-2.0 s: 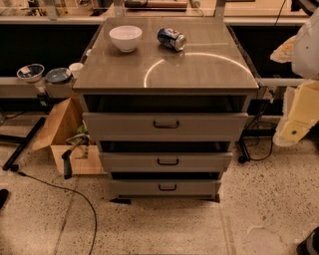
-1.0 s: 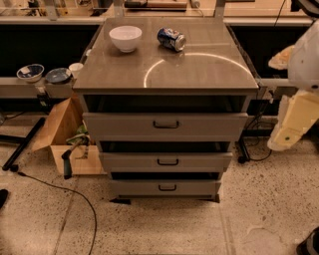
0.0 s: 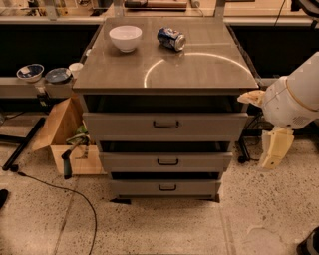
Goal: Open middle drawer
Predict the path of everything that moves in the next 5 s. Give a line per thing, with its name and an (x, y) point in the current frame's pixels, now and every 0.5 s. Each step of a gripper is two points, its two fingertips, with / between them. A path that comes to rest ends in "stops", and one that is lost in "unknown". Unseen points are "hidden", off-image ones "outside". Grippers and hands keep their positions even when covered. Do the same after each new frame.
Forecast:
robot gripper: (238, 100)/(261, 168) (239, 102)/(261, 170) (239, 108)/(260, 174) (242, 115)/(257, 180) (243, 122)/(251, 185) (240, 128)/(247, 188) (239, 133)/(244, 192) (238, 137)/(242, 194) (234, 142)/(238, 196) (230, 146)/(234, 198) (224, 147)/(231, 198)

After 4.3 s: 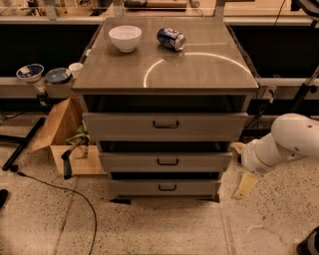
robot gripper: (232, 145)/(235, 198) (226, 147)/(232, 198) (220, 149)/(228, 198) (216, 150)/(225, 198) (215, 149)/(222, 194) (214, 148)/(218, 190) (212, 148)/(215, 188) (211, 148)/(211, 187) (210, 148)/(210, 186) (210, 151)/(207, 180) (209, 156)/(207, 177)

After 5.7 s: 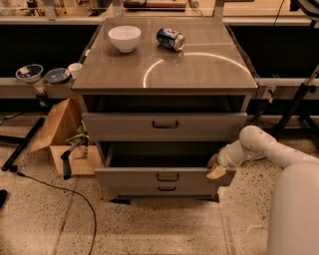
gray drawer with black handle: (165, 165) (166, 165) (166, 166) (166, 168) (166, 174) stops
robot gripper: (208, 166)/(207, 176) (208, 167)/(207, 177) (209, 167)/(208, 177) (209, 171)/(209, 181) (211, 182)/(212, 191) (211, 182)/(212, 191) (211, 182)/(211, 191) (212, 162)/(212, 199) (214, 153)/(214, 197) (213, 154)/(212, 197) (212, 152)/(211, 195)

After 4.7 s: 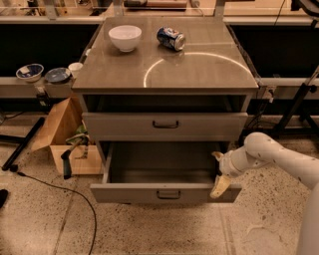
gray drawer with black handle: (166, 174) (166, 174) (166, 174) (166, 174) (166, 174) (166, 174) (166, 176) (166, 180) (166, 181) stops
robot gripper: (212, 154)/(211, 197) (211, 151)/(211, 194) (209, 156)/(209, 188) (206, 165)/(206, 179) (205, 171)/(205, 176) (203, 175)/(204, 178) (204, 180)/(205, 183) (206, 186)/(207, 190) (208, 190)/(210, 194) stops

